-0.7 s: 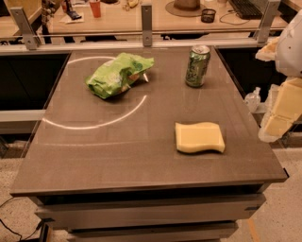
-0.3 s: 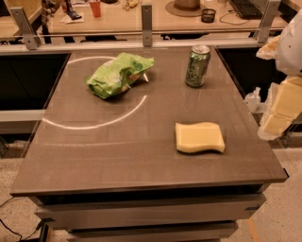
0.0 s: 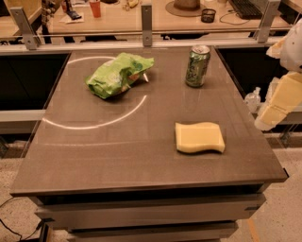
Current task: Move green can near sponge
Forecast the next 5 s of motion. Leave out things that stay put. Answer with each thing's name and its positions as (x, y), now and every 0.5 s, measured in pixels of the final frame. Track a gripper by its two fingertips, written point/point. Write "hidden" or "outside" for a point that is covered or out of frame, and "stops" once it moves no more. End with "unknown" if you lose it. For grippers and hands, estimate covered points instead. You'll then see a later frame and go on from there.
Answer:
robot gripper with yellow fingers: (260, 124)/(269, 53) (257, 112)/(277, 71) (253, 105)/(277, 73) (250, 101)/(273, 66) (246, 97)/(269, 59) (237, 95)/(268, 58) (224, 88)/(261, 56) (212, 81)/(250, 53) (202, 79)/(233, 53) (194, 80)/(221, 54) (189, 77)/(214, 52)

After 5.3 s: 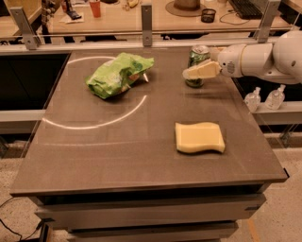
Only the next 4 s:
green soda can: (198, 67) (201, 65) (204, 63) (210, 63) (218, 67) (221, 77) (220, 86) (217, 94) (214, 103)
robot gripper with yellow fingers: (185, 74)/(209, 52) (188, 69)/(208, 50) (191, 65)/(206, 48) (196, 63)/(208, 48) (205, 65)/(214, 52) (207, 75)/(216, 61) (207, 84)/(215, 70) (204, 91)/(213, 78) (202, 99)/(210, 86)

